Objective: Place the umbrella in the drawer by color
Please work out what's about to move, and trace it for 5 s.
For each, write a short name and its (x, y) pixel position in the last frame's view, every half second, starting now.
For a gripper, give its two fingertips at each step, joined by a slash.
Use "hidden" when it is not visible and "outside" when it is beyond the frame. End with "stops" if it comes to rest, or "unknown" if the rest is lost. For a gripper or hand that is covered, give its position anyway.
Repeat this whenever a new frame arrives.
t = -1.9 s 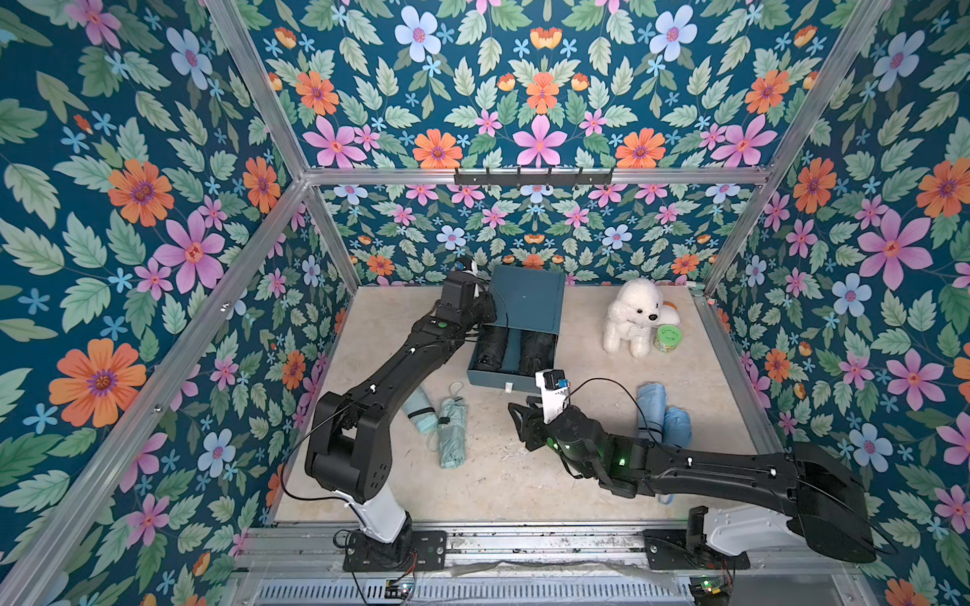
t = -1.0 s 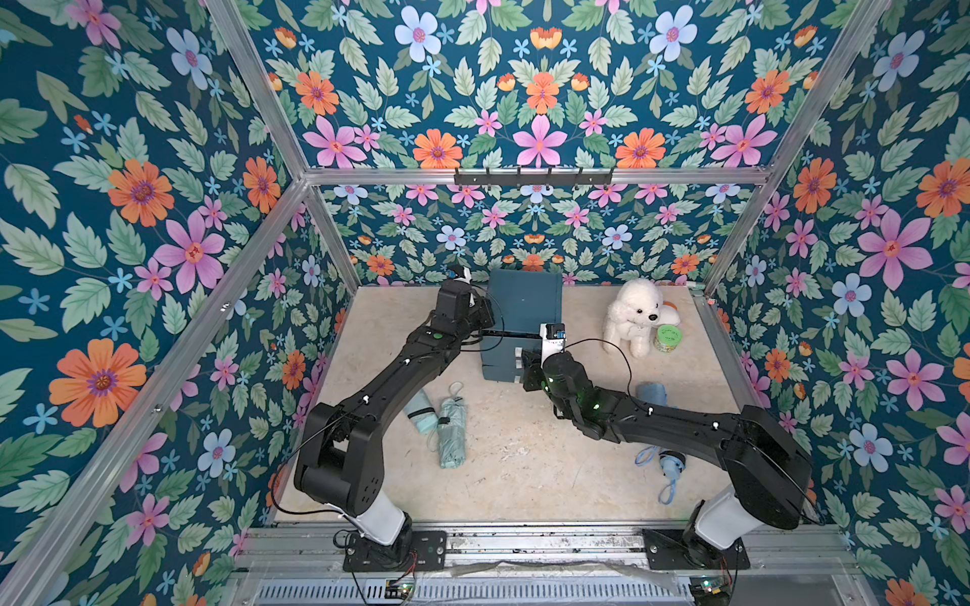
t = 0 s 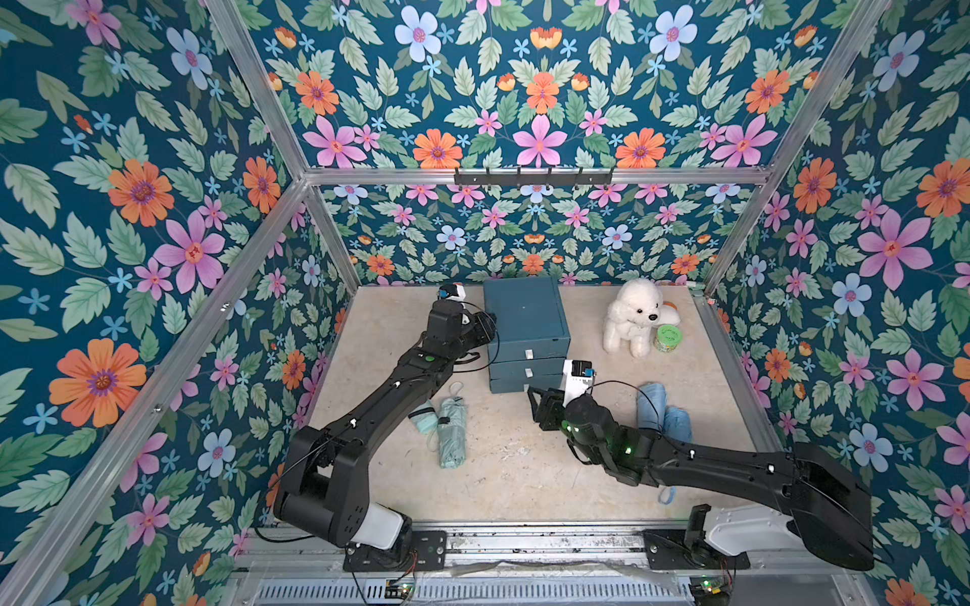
teal drawer with white tab: (530, 362) (529, 366) (529, 368) (529, 368) (527, 368) (525, 367) (529, 372) (527, 370) (527, 371) (528, 381) (530, 403)
right gripper: (527, 392)/(532, 388) (531, 394)/(536, 389) (523, 386)/(529, 381) (524, 377)/(530, 373) (523, 378)/(529, 373) (523, 379)/(528, 374) (528, 378)/(532, 374) (526, 383)/(530, 380) (526, 384)/(530, 381) (527, 401)/(530, 398) (532, 447)/(535, 444)

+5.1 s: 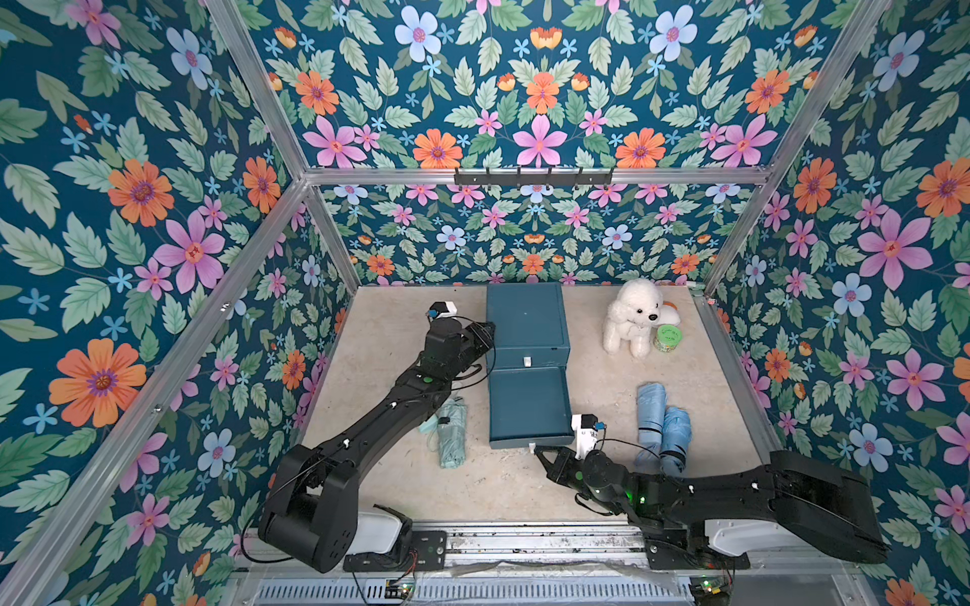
light blue folded umbrella: (650, 417) (650, 417) (650, 417) (650, 417) (646, 411) (595, 404) (531, 402) (516, 404) (508, 401) stops
right gripper: (533, 451)/(537, 448) (599, 427)/(610, 420) (645, 409)/(663, 401) (636, 412)/(658, 405) (630, 413)/(651, 406) (585, 407)/(601, 398) (529, 404)/(540, 393) (512, 402)/(525, 392) (503, 400)/(515, 391) stops

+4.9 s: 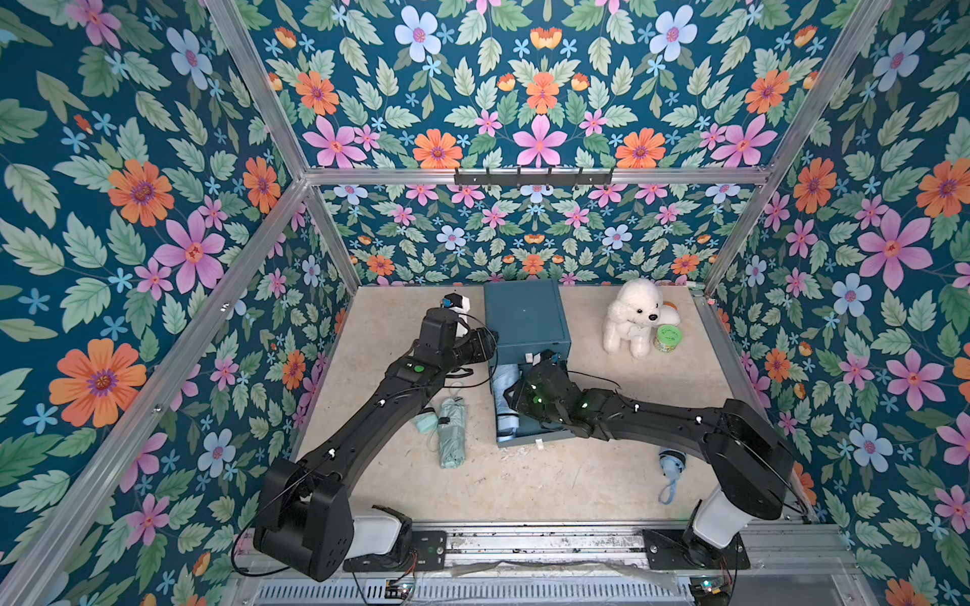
light blue folded umbrella: (674, 442) (674, 442) (674, 442) (671, 439) (650, 423) (589, 399) (549, 401) (543, 400) (540, 394) stops
right gripper: (505, 397)/(515, 388) (521, 400)/(527, 383) (624, 411)/(637, 398) (658, 431)/(678, 422) (641, 426)/(657, 417) (587, 402)/(597, 389) (548, 396)/(558, 385) (542, 392)/(553, 382) (540, 385)/(551, 376) (539, 381)/(550, 371) (542, 396)/(551, 382)

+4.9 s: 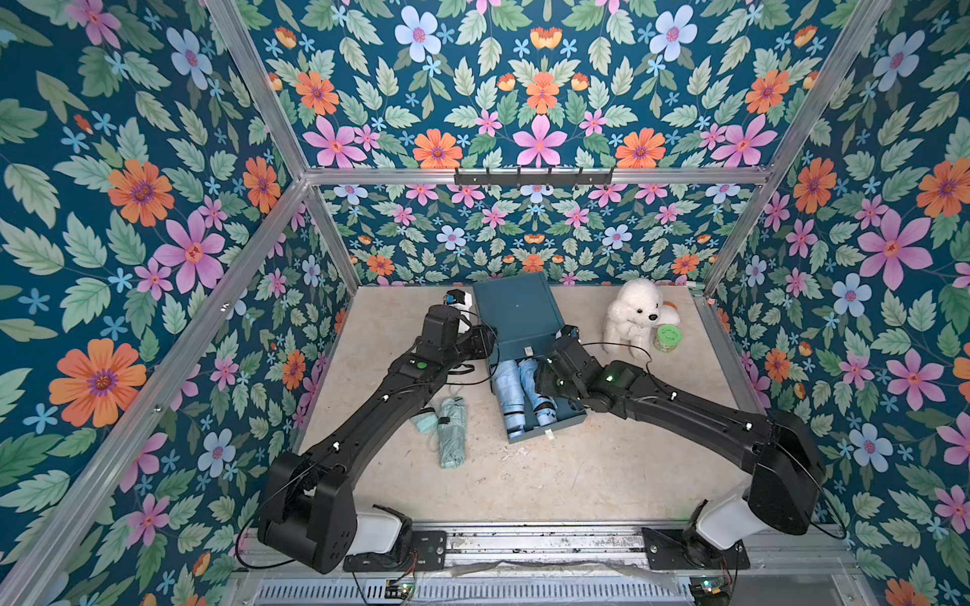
teal drawer with white tab: (538, 395) (538, 395) (535, 395) (533, 394) (526, 393) (525, 389) (527, 384) (527, 381) (527, 381) (528, 373) (524, 360)
light blue folded umbrella: (511, 395) (510, 395) (508, 394) (505, 394) (501, 390) (501, 386) (501, 381) (502, 378) (502, 378) (501, 369) (500, 355)
light blue folded umbrella: (537, 391) (536, 391) (535, 390) (534, 389) (530, 388) (529, 384) (529, 380) (529, 377) (529, 376) (530, 366) (527, 351)
left gripper: (494, 333)/(491, 348) (496, 328)/(493, 343) (496, 315)/(494, 330) stops
right gripper: (535, 385)/(546, 370) (554, 422)/(560, 411) (545, 443)/(549, 437) (535, 441)/(540, 436) (524, 432)/(530, 429) (519, 417)/(525, 414) (516, 401)/(522, 398) (513, 397)/(520, 394) (513, 414)/(519, 411) (512, 410)/(518, 408) (511, 386)/(517, 384)

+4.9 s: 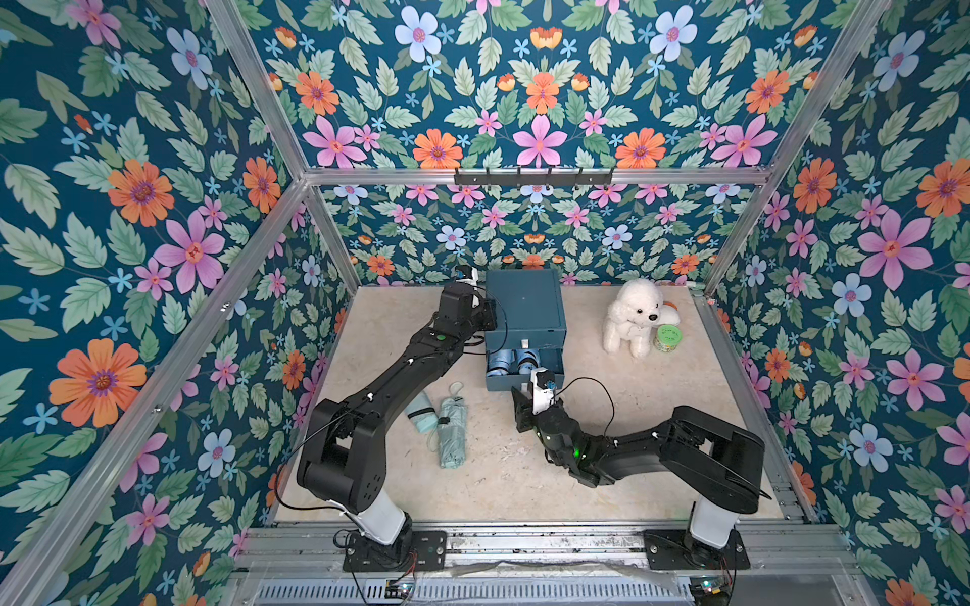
teal drawer with white tab: (526, 330) (526, 330) (526, 330) (528, 332) (529, 334) (529, 336) (529, 336) (532, 339) (532, 344) stops
teal drawer with white tab: hidden (524, 368) (524, 368) (526, 369) (527, 371) (527, 372) (527, 373) (531, 384) (534, 398) (535, 414) (533, 424)
right gripper: (511, 389)/(517, 388) (513, 373)/(519, 370) (516, 375)/(522, 372) (524, 388)/(530, 384) (526, 389)/(533, 383) (524, 383)/(530, 378) (523, 383)/(527, 380) (529, 402)/(534, 399) (534, 423)/(539, 420) (536, 445)/(540, 442) (532, 460)/(537, 457)

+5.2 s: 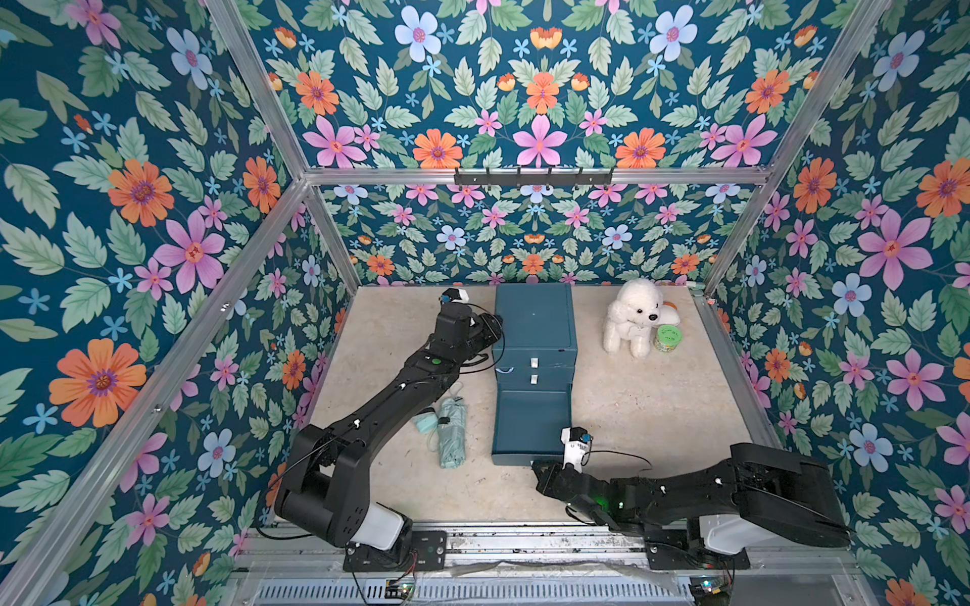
mint green folded umbrella: (452, 430) (452, 430) (452, 430) (452, 430) (452, 430) (452, 430) (451, 430) (451, 430) (471, 425) (524, 415) (559, 424)
left gripper: (500, 321)/(499, 336) (502, 323)/(500, 338) (502, 327)/(499, 342) (489, 333)/(486, 348) (462, 388)/(468, 403) (427, 399)/(440, 412) (409, 396)/(427, 407) (410, 391)/(428, 402) (429, 375)/(443, 389) (470, 333)/(476, 350) (503, 321)/(503, 338)
right gripper: (530, 464)/(535, 461) (532, 465)/(538, 462) (572, 440)/(579, 435) (550, 466)/(557, 456) (567, 471)/(573, 458) (489, 455)/(494, 437) (437, 435)/(457, 421) (430, 436)/(456, 426) (455, 435)/(477, 426) (519, 435)/(538, 427) (559, 445)/(576, 436)

